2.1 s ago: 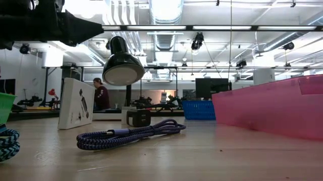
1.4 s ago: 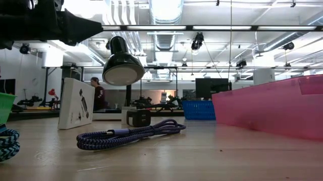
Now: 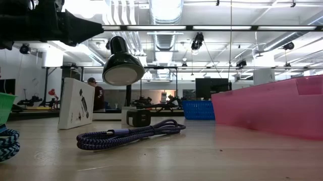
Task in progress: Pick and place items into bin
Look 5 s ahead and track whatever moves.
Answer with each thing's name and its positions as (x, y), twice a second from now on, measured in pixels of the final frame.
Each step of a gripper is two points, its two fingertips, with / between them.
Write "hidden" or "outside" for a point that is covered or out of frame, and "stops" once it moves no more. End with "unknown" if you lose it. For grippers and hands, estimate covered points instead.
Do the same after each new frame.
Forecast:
beige coiled cable: hidden hidden hidden hidden hidden (307, 37) (281, 48) (261, 59) (261, 74) (261, 88) hidden
robot's right gripper: outside outside outside outside outside (302, 41)/(302, 41) (264, 56)/(264, 56) (245, 61)/(245, 61) (247, 81)/(247, 81) (248, 89)/(248, 89) (247, 92)/(247, 92)

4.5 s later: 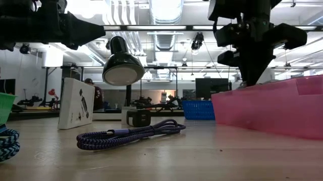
robot's right gripper: (248, 89)/(248, 89) (247, 92)/(247, 92) (245, 101)/(245, 101) (251, 106)/(251, 106) (247, 105)/(247, 105) (245, 106)/(244, 106) (239, 99)/(237, 99) (211, 59)/(209, 60) (204, 57)/(203, 57) (225, 33)/(223, 34) (229, 36)/(228, 37)

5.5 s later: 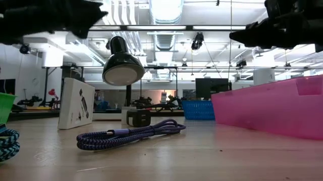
robot's left gripper: (108, 8)/(104, 1) outside outside outside outside outside outside outside (55, 3)/outside outside outside
robot's right gripper: (229, 36)/(227, 37) (225, 34)/(225, 34) (224, 38)/(224, 38) (224, 36)/(224, 36) (224, 40)/(223, 41) (229, 58)/(229, 60) (229, 34)/(227, 36) (231, 42)/(229, 44) (221, 42)/(219, 43) (213, 51)/(212, 52) (212, 55)/(210, 56)

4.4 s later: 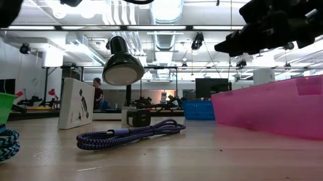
teal and black braided cable: (6, 144) (6, 144) (6, 144) (6, 144) (6, 144) (6, 144) (6, 144) (8, 142) (12, 107) (17, 64) (63, 36)
robot's left gripper: outside outside outside outside outside outside outside outside outside outside (72, 17)/(72, 15)
robot's right gripper: (214, 49)/(213, 49) (212, 56)/(210, 56) (212, 56)/(210, 56) (212, 56)/(210, 56) (212, 56)/(210, 56) (212, 56)/(210, 57) (212, 57)/(211, 57) (213, 59)/(211, 59) (213, 59)/(211, 59) (213, 58)/(211, 58) (212, 55)/(210, 55)

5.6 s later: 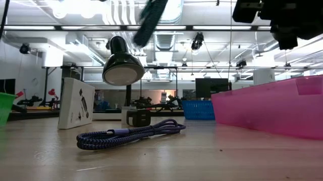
teal and black braided cable: (153, 16) (175, 28) (175, 27) (177, 29) (178, 29) (181, 30) (181, 31) (183, 29) (195, 30) (223, 25) (236, 45)
robot's left gripper: outside (189, 6)/(190, 6) (189, 7)/(190, 7) (187, 16)/(188, 15) (187, 18)/(188, 18) (188, 24)/(189, 23) (188, 23)/(190, 23) (188, 24)/(190, 23) (185, 26)/(191, 25) (184, 22)/(191, 19) (184, 24)/(190, 21)
robot's right gripper: outside outside outside outside outside outside outside outside outside outside (231, 21)/(231, 21)

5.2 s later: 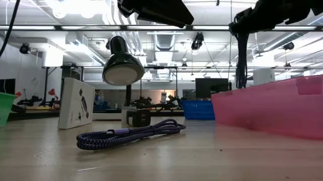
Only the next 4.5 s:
teal and black braided cable: (242, 53) (262, 56) (283, 59) (296, 60) (301, 58) hidden hidden hidden hidden hidden
robot's left gripper: (184, 24)/(190, 21) (183, 24)/(190, 21) (184, 23)/(189, 22) (184, 23)/(189, 22) (184, 23)/(189, 22) (184, 23)/(189, 22) (184, 23)/(189, 22) (184, 23)/(189, 22) (184, 23)/(189, 22) (189, 24)/(197, 15)
robot's right gripper: (230, 32)/(229, 33) (241, 52)/(241, 53) (256, 50)/(255, 51) (269, 57)/(269, 57) (272, 54)/(272, 56) (272, 51)/(271, 59) (267, 34)/(264, 44) (244, 29)/(240, 36) outside/(243, 6) (256, 8)/(249, 13)

